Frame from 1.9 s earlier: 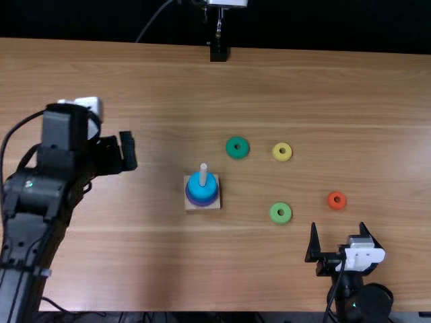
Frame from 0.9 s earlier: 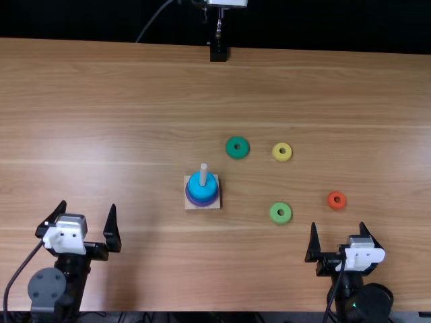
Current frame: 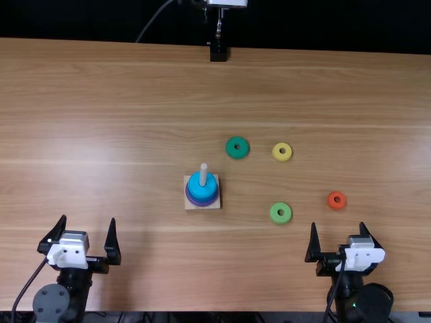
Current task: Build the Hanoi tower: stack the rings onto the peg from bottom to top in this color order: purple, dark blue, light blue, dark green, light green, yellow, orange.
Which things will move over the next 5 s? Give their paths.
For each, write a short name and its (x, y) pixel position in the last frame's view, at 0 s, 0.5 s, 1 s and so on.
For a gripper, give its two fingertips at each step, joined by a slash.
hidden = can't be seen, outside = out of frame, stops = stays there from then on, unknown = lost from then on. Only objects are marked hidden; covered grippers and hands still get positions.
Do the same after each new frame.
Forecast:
robot's left gripper: (69, 217)/(115, 220) (71, 226)/(116, 229) stops
robot's right gripper: (314, 223)/(359, 222) (314, 223)/(359, 222) (314, 223)/(359, 222) (314, 223)/(359, 222) (314, 223)/(360, 222) (330, 216)/(385, 212) (305, 168)/(356, 161) (263, 133)/(306, 130) (242, 144)/(281, 140) (224, 140)/(262, 134) (218, 147)/(254, 141)

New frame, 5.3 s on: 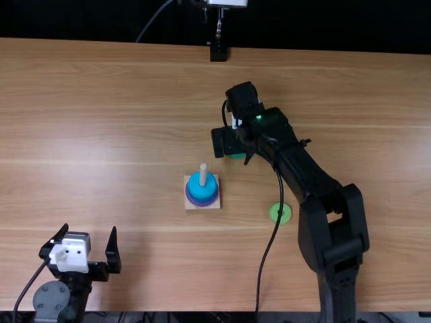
robot's right gripper: (216, 144)/(252, 138) (216, 146)/(252, 140) (222, 147)/(247, 143) (226, 151)/(248, 147) (227, 151)/(252, 143) (214, 159)/(240, 147) (199, 169)/(224, 155) (196, 171)/(221, 156) (193, 167)/(218, 153) (190, 170)/(215, 155) (189, 171)/(213, 156)

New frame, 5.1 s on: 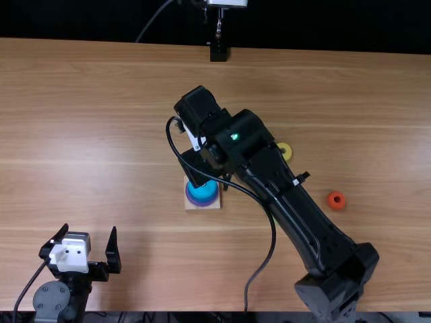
robot's right gripper: (189, 171)/(213, 157) (187, 175)/(213, 160) (182, 178)/(216, 158) (166, 149)/(206, 126) (208, 157)/(250, 138) (253, 194)/(294, 182) (256, 212)/(295, 201) (261, 220)/(299, 212) (260, 211)/(297, 205) (266, 211)/(291, 207) (269, 207)/(291, 204)

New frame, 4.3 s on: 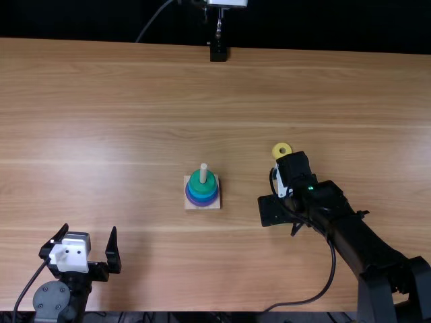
robot's right gripper: (262, 211)/(295, 206) (268, 210)/(289, 206) (267, 203)/(289, 198) (235, 178)/(259, 167) (203, 176)/(226, 163) (194, 169)/(216, 156) (187, 164)/(210, 151) (187, 166)/(209, 153) (187, 167)/(209, 154) (193, 186)/(225, 167) (180, 169)/(217, 147)

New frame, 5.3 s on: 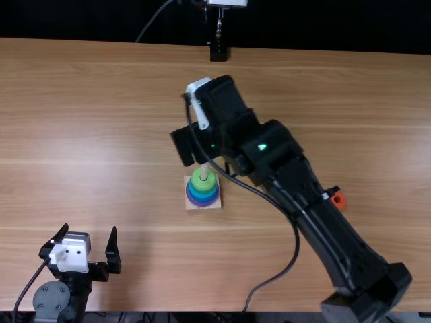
robot's right gripper: (176, 138)/(217, 117) (238, 126)/(279, 118) (267, 150)/(307, 147) (260, 146)/(297, 143) (259, 148)/(294, 145) (262, 146)/(291, 144) (267, 148)/(286, 146) (268, 150)/(286, 148) (272, 155)/(291, 152) (252, 145)/(273, 139) (233, 153)/(254, 145)

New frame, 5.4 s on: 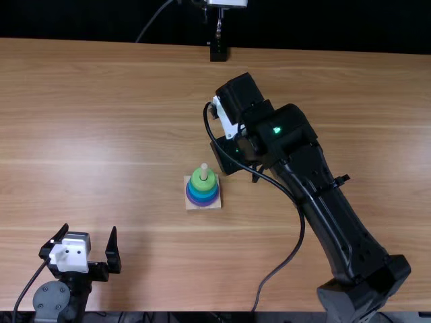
robot's right gripper: (218, 156)/(239, 146) (205, 165)/(225, 153) (202, 166)/(223, 154) (195, 168)/(216, 155) (190, 162)/(210, 150) (190, 163)/(210, 150) (191, 169)/(211, 157) (190, 177)/(218, 159) (178, 166)/(213, 145) (226, 125)/(268, 111) (291, 145)/(333, 144)

